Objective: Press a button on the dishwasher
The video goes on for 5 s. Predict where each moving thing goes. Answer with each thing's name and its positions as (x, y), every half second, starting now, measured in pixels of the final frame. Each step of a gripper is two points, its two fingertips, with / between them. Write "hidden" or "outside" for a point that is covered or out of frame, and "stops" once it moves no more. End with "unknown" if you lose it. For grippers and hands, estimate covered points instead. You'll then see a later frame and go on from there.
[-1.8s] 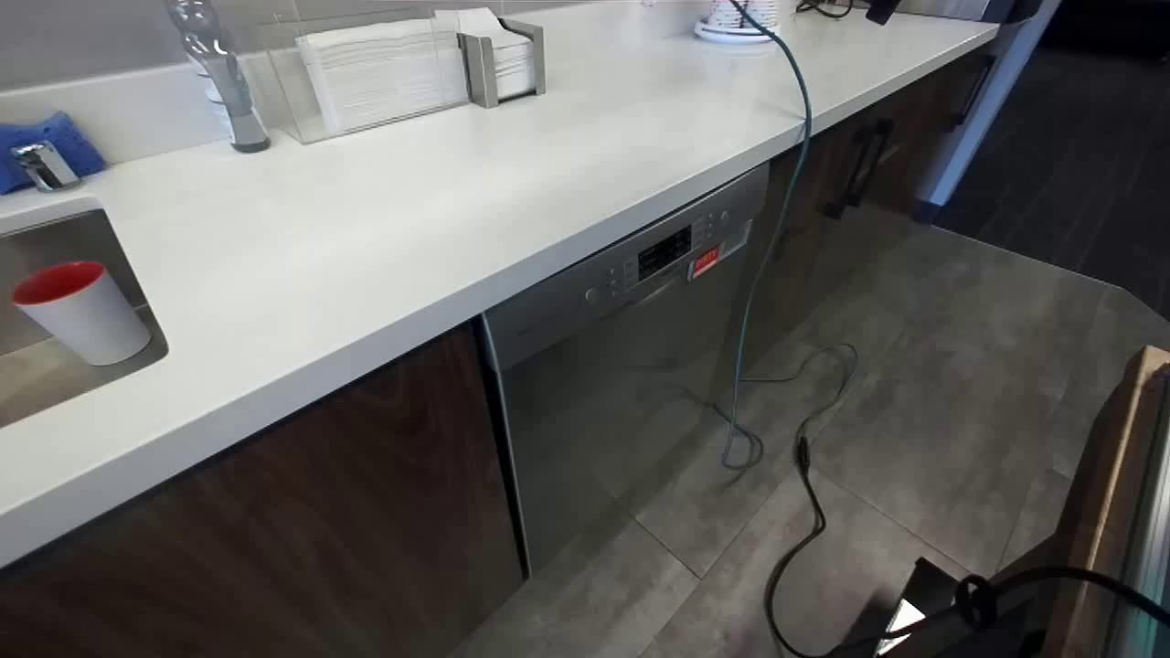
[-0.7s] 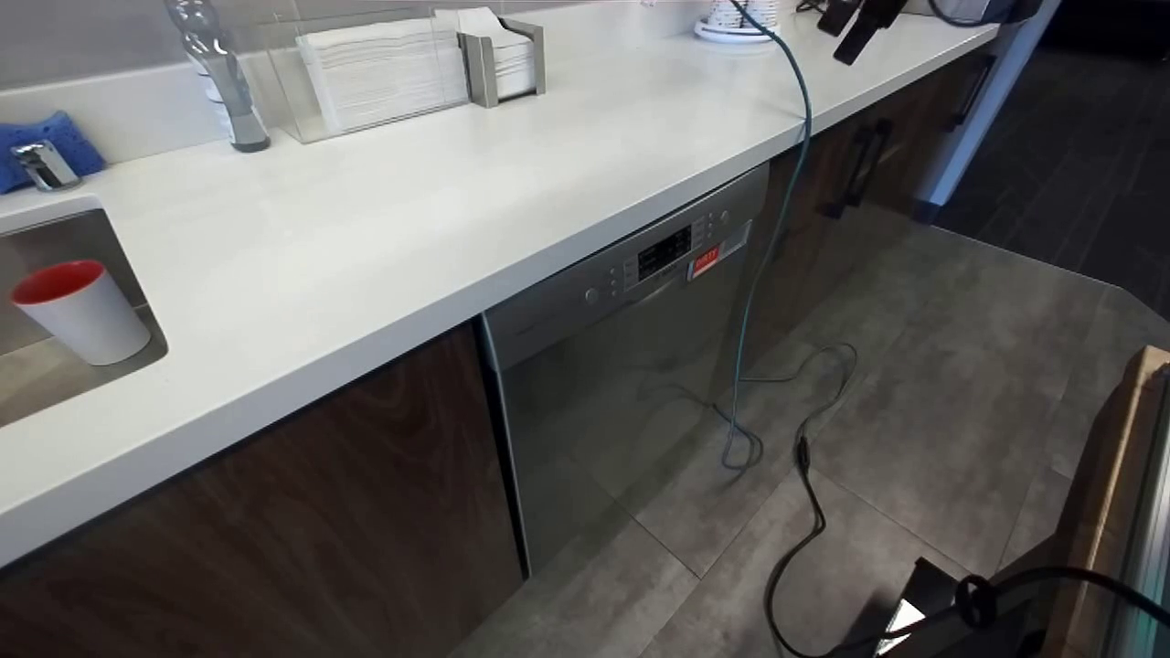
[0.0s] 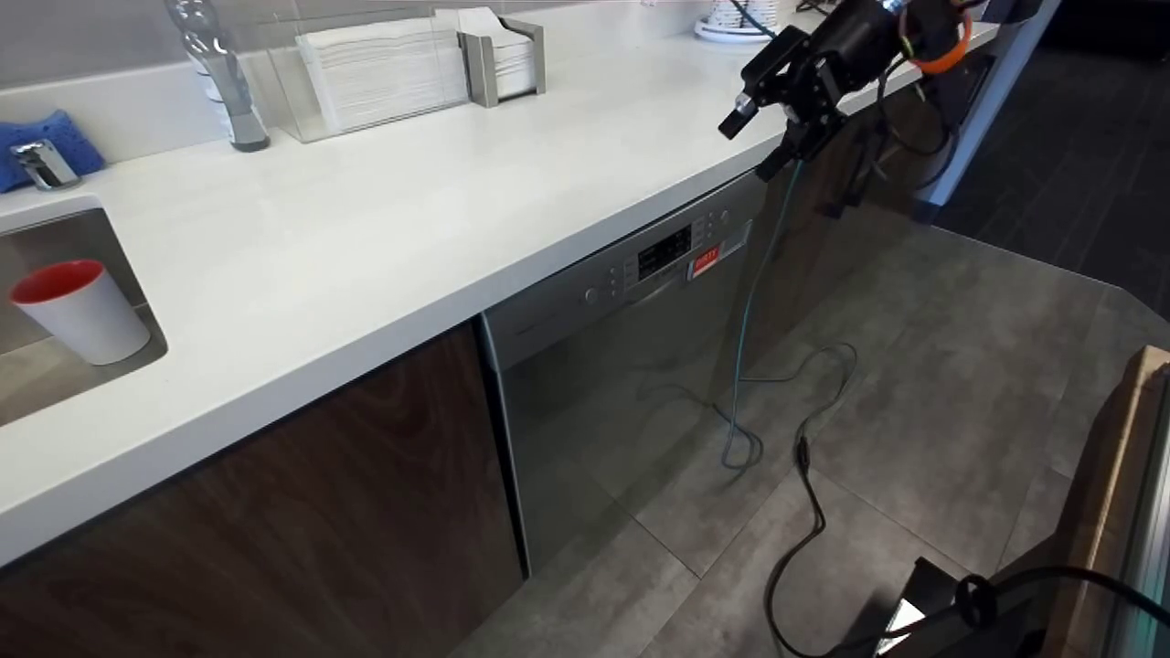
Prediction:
gripper: (761, 178)/(728, 139) (733, 222)/(699, 182) (733, 219)/(698, 178) (715, 246)/(679, 198) (691, 273)/(661, 229) (653, 272)/(642, 255) (644, 265)/(644, 265) (638, 266)/(638, 266) stops

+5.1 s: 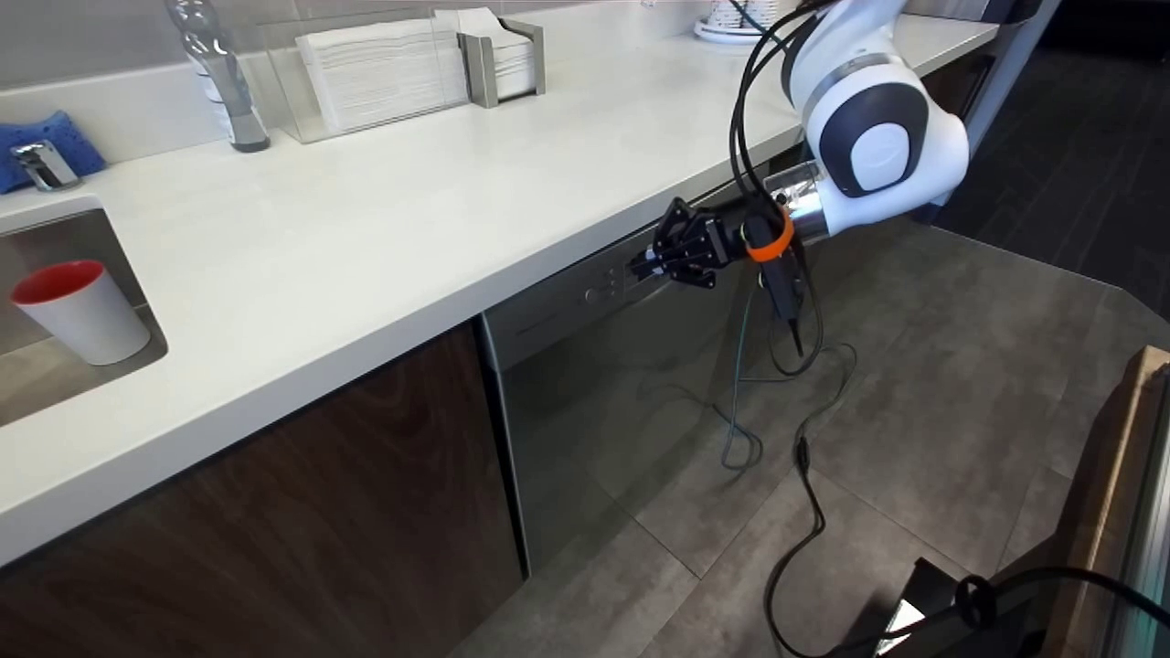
gripper: (633, 270)/(633, 270) (632, 270)/(632, 269) (633, 269)/(632, 269) (633, 269)/(632, 269) (633, 269)/(633, 269) (633, 269)/(633, 269) (641, 278)/(632, 262) (664, 280)/(637, 239) (687, 273)/(648, 231) (724, 287)/(675, 259) (761, 280)/(709, 263)

